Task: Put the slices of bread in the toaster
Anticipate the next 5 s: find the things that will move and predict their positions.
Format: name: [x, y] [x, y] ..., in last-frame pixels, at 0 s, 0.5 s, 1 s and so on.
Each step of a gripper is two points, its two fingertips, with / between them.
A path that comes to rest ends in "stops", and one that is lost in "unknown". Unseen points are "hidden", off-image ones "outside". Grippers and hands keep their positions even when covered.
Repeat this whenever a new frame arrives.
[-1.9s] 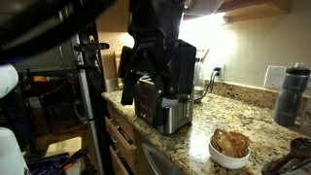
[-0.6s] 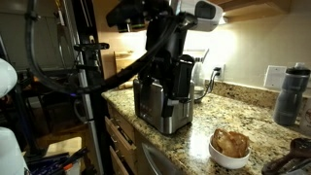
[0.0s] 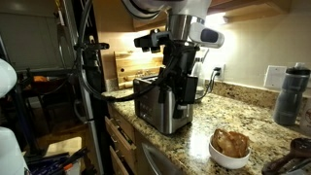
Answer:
gripper: [176, 117]/[162, 104] [190, 116]/[179, 101] [206, 120]/[195, 105] [216, 128]/[208, 112] [220, 132]/[217, 116] [215, 130]/[218, 115] [209, 133]/[218, 120] [205, 145]/[217, 132] [206, 144]/[218, 132] [207, 143]/[220, 130] [208, 143]/[218, 132]

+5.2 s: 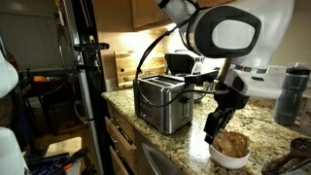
oval bread slice: [230, 144] [230, 145] [229, 145] [229, 145] [229, 145] [230, 144] [232, 144] [233, 143] [233, 144] [233, 142] [235, 139]
gripper: [209, 143]/[219, 132] [210, 141]/[222, 129] [215, 139]/[226, 127] [217, 140]/[224, 132] [220, 140]/[222, 138] [220, 140]/[222, 138] [223, 140]/[225, 138] [224, 140]/[226, 138] [224, 139]/[225, 137] [224, 135]/[225, 134] [228, 132]/[229, 130]

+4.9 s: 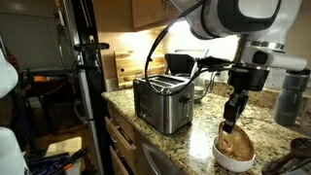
oval bread slice: [235, 140] [236, 136] [236, 125] [217, 104] [199, 83] [183, 78] [168, 72] [161, 70] [159, 71] stops
gripper: [227, 132]/[229, 130] [228, 129]/[229, 128] [227, 115]/[228, 114] [208, 93]/[210, 93] [192, 75]/[194, 75] [176, 69]/[178, 69] [160, 67]/[163, 67] [151, 60]/[153, 60] [148, 63]/[150, 63] [150, 67]/[152, 66] [151, 66]/[153, 65]

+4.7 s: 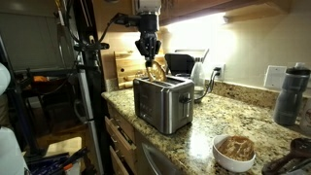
oval bread slice: [155, 72] [158, 71] [158, 73] [158, 74] [158, 75] [159, 82] hidden hidden hidden hidden hidden
gripper: [150, 66]/[152, 66] [152, 65]/[154, 65] [152, 67]/[154, 66] [152, 69]/[154, 68] [153, 69]/[154, 68] [152, 70]/[154, 69] [150, 72]/[156, 69] [146, 76]/[158, 70] [149, 76]/[163, 70] [160, 74]/[177, 69] [183, 72]/[199, 67]

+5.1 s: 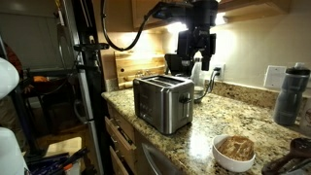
gripper: [189, 75]/[205, 70] [201, 89]/[216, 84] [203, 101]/[217, 96] [203, 106]/[217, 101] [202, 110]/[217, 105] [208, 117]/[222, 112] [217, 125]/[229, 120] [223, 134]/[235, 128] [227, 140]/[238, 133] [229, 141]/[240, 134] [232, 143]/[242, 136]

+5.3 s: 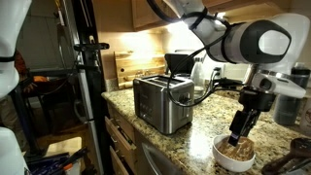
brown bread slice: [237, 148] [237, 148] [238, 148] [239, 148] [242, 147] [242, 147] [244, 145] [245, 144] [246, 140] [247, 136] [248, 134]
white bowl: [234, 153] [234, 153] [235, 153] [236, 153] [237, 153] [238, 153] [237, 152] [238, 152] [239, 152] stops
gripper: [233, 145]/[242, 138] [235, 147]/[241, 142] [237, 147]/[242, 143] [238, 147]/[243, 143] [241, 146]/[245, 143] [242, 145]/[245, 142] [245, 143]/[247, 141] [246, 141]/[248, 140] [246, 136]/[248, 135] [244, 131]/[246, 130] [246, 128]/[248, 127]

